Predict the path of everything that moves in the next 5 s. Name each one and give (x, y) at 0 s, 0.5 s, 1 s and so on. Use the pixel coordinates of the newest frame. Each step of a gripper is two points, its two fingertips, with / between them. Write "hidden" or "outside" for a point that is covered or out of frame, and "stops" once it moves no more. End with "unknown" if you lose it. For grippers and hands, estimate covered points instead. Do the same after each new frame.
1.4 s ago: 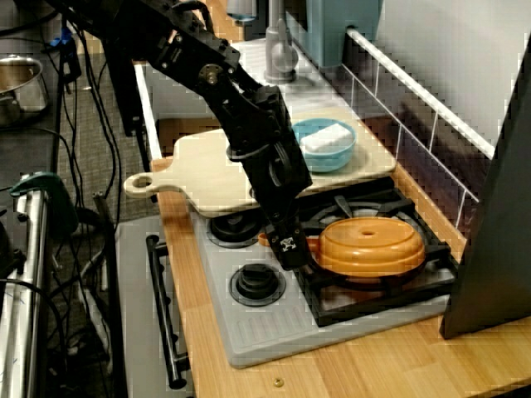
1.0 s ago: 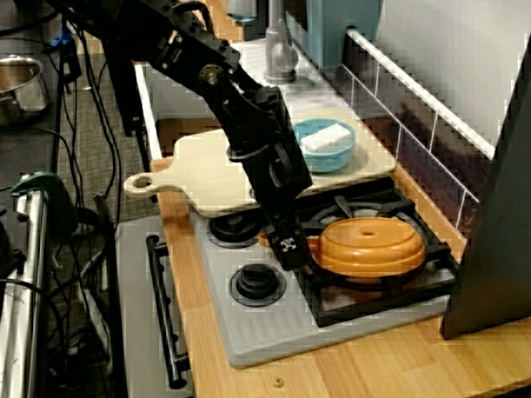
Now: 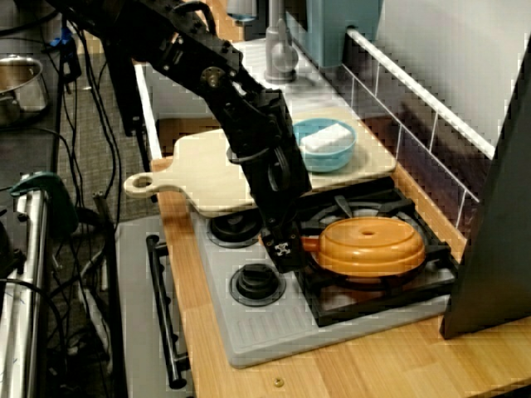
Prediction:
orange frying pan: (360, 247) (359, 241) (359, 235) (357, 221) (349, 220) (346, 167) (353, 147) (359, 157) (358, 157) (358, 165) (359, 174)
black robot gripper: (293, 269)/(286, 240) (291, 266)/(285, 243) (289, 264)/(284, 245) (286, 261)/(283, 248) (280, 255)/(277, 242) (269, 200)/(268, 189) (271, 167)/(272, 158) (279, 167)/(280, 160) (278, 163)/(280, 157) (278, 170)/(280, 164) (277, 178)/(280, 171)

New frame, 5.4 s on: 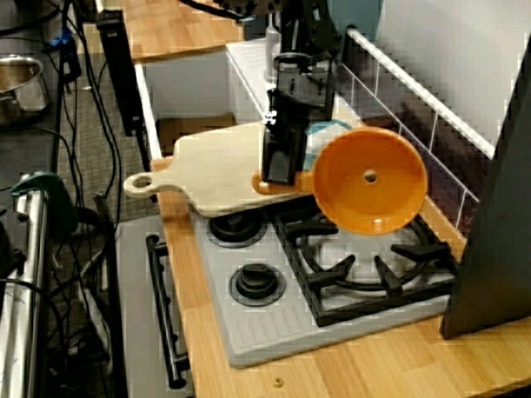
orange frying pan: (360, 181) (361, 200) (361, 219) (361, 226) stops
black robot gripper: (277, 183)/(280, 177) (278, 201)/(280, 194) (278, 218)/(281, 212) (277, 223)/(283, 216) (275, 219)/(287, 212) (272, 218)/(288, 209) (269, 229)/(281, 211) (268, 230)/(278, 207) (270, 223)/(279, 200) (272, 217)/(280, 192) (278, 233)/(285, 206)

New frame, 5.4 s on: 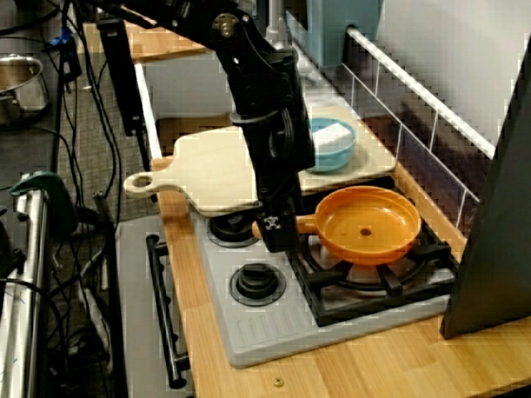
orange frying pan: (357, 226) (357, 226) (357, 226) (357, 226) (357, 226) (357, 226) (356, 226) (354, 225) (353, 210) (353, 190) (352, 168)
black robot gripper: (284, 250)/(290, 221) (281, 244)/(286, 214) (278, 238)/(283, 208) (274, 232)/(280, 202) (276, 239)/(281, 209) (278, 255)/(281, 225) (277, 256)/(279, 231) (276, 250)/(277, 232) (275, 234)/(275, 217) (273, 214)/(274, 198) (270, 192)/(271, 177)

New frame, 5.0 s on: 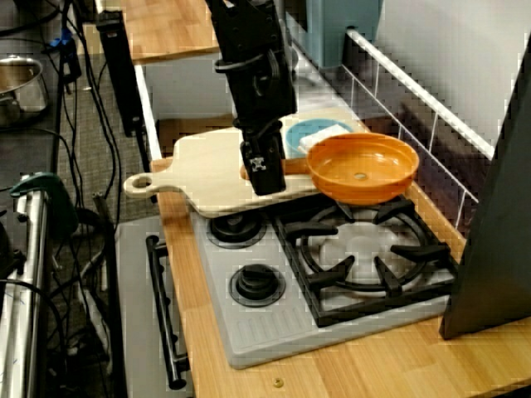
orange frying pan: (352, 168) (335, 120) (303, 100) (279, 95) (263, 95) (249, 96) (235, 99) (227, 105) (224, 124) stops
black robot gripper: (270, 192)/(271, 177) (256, 149)/(257, 134) (228, 129)/(230, 115) (208, 125)/(209, 112) (196, 125)/(197, 113) (186, 125)/(188, 113) (176, 129)/(178, 117) (171, 132)/(173, 121) (173, 138)/(173, 127) (172, 141)/(173, 124) (188, 127)/(189, 111)

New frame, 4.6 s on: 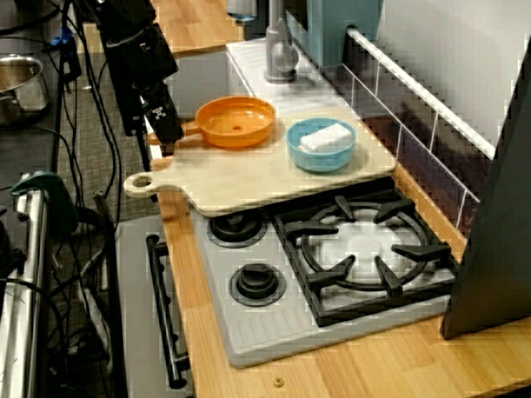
white rectangular block: (325, 138) (325, 138) (325, 138) (325, 138) (325, 138) (325, 138) (325, 138) (325, 138) (321, 138) (316, 138) (313, 138)
black robot gripper: (172, 142)/(173, 124) (192, 123)/(193, 108) (233, 119)/(232, 104) (279, 125)/(276, 109) (300, 120)/(296, 106) (298, 121)/(293, 107) (299, 125)/(294, 112) (305, 131)/(296, 118) (306, 131)/(299, 120) stops

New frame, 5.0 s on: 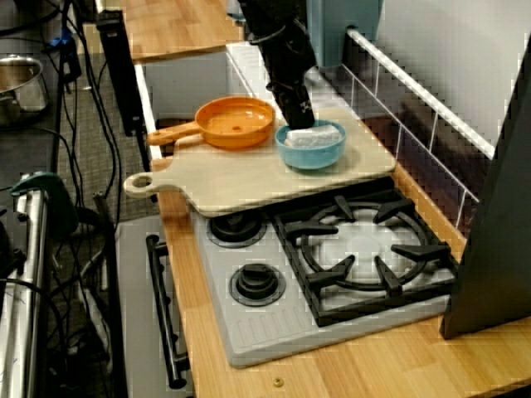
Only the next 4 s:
light blue bowl: (310, 144) (299, 128) (285, 111) (247, 105) (224, 109) (226, 106) (229, 108) (235, 116) (236, 118)
white rectangular block: (313, 138) (301, 120) (288, 100) (250, 93) (224, 99) (226, 97) (229, 99) (236, 109) (241, 111)
black robot gripper: (303, 129)/(300, 122) (291, 113)/(288, 107) (278, 95)/(275, 89) (242, 88)/(239, 83) (218, 93)/(215, 88) (219, 91)/(216, 86) (222, 93)/(219, 88) (230, 101)/(226, 95) (235, 101)/(225, 94)

